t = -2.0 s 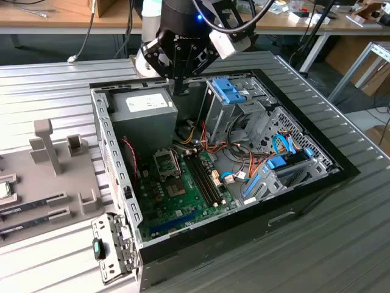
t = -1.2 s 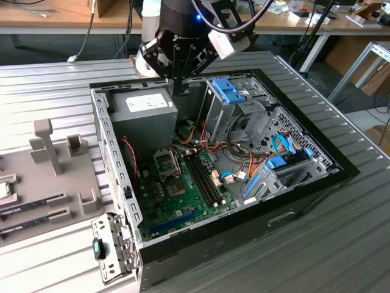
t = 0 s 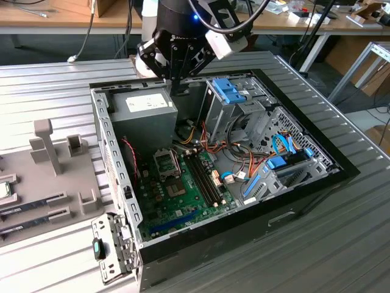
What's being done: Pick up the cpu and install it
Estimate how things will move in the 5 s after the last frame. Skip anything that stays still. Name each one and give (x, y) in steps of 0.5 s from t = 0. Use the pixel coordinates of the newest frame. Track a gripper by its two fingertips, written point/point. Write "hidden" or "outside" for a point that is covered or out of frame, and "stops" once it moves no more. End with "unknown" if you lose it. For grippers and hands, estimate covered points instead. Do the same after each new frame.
gripper: (173, 93)/(172, 93) (172, 93)/(171, 93) (169, 93)/(169, 93) (168, 93)/(167, 93) (166, 93)/(166, 93) (165, 93)/(165, 93) (165, 94)/(165, 94) (164, 94)/(164, 94) stops

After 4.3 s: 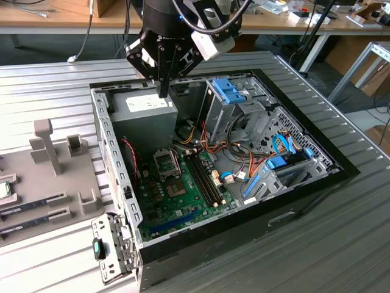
gripper: (163, 94)/(162, 94) (161, 94)/(161, 94) (160, 94)/(160, 94) (159, 94)/(159, 94) (158, 94)/(158, 94) (157, 94)/(157, 95) (156, 95)/(156, 95) (154, 95)/(154, 95) (153, 95)/(153, 95) stops

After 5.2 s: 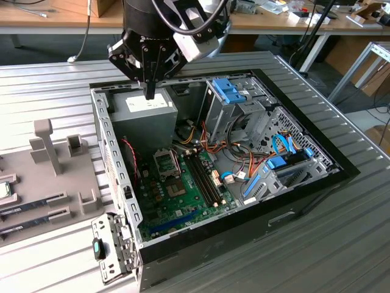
gripper: (150, 95)/(149, 95) (148, 96)/(147, 96) (146, 96)/(146, 96) (144, 96)/(144, 96) (142, 96)/(142, 96) (140, 97)/(140, 97) (138, 97)/(138, 97) (136, 97)/(135, 97) (134, 97)/(133, 97) (132, 98)/(131, 98) (129, 98)/(129, 98)

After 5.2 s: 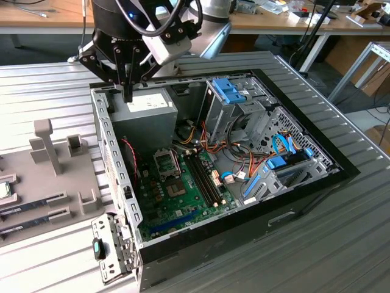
gripper: (128, 98)/(128, 98) (126, 98)/(126, 98) (124, 99)/(123, 99) (122, 99)/(121, 99) (119, 99)/(119, 99) (116, 100)/(116, 100) (113, 100)/(113, 100) (110, 100)/(110, 100) (107, 101)/(107, 101) (104, 101)/(104, 101) (101, 102)/(101, 102)

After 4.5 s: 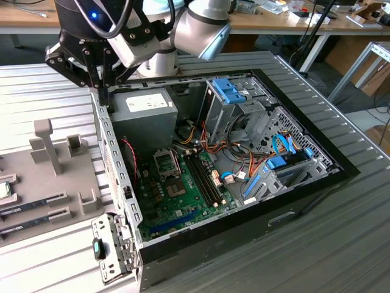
gripper: (104, 101)/(104, 101) (101, 102)/(101, 102) (98, 102)/(97, 102) (95, 102)/(94, 102) (91, 103)/(91, 103) (87, 103)/(87, 103) (84, 104)/(83, 104) (80, 104)/(80, 104) (77, 105)/(76, 105) (73, 105)/(73, 105) (70, 105)/(70, 106)

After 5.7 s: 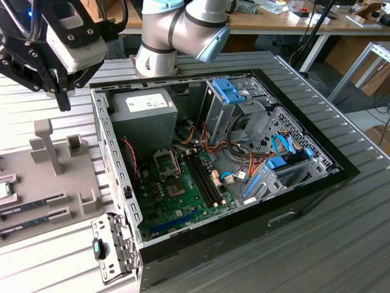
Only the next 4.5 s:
gripper: (67, 106)/(66, 106) (64, 106)/(63, 106) (61, 107)/(61, 107) (58, 107)/(58, 107) (54, 108)/(53, 108) (51, 108)/(50, 108) (47, 108)/(47, 108) (44, 109)/(44, 109) (40, 109)/(40, 109) (36, 110)/(36, 110)

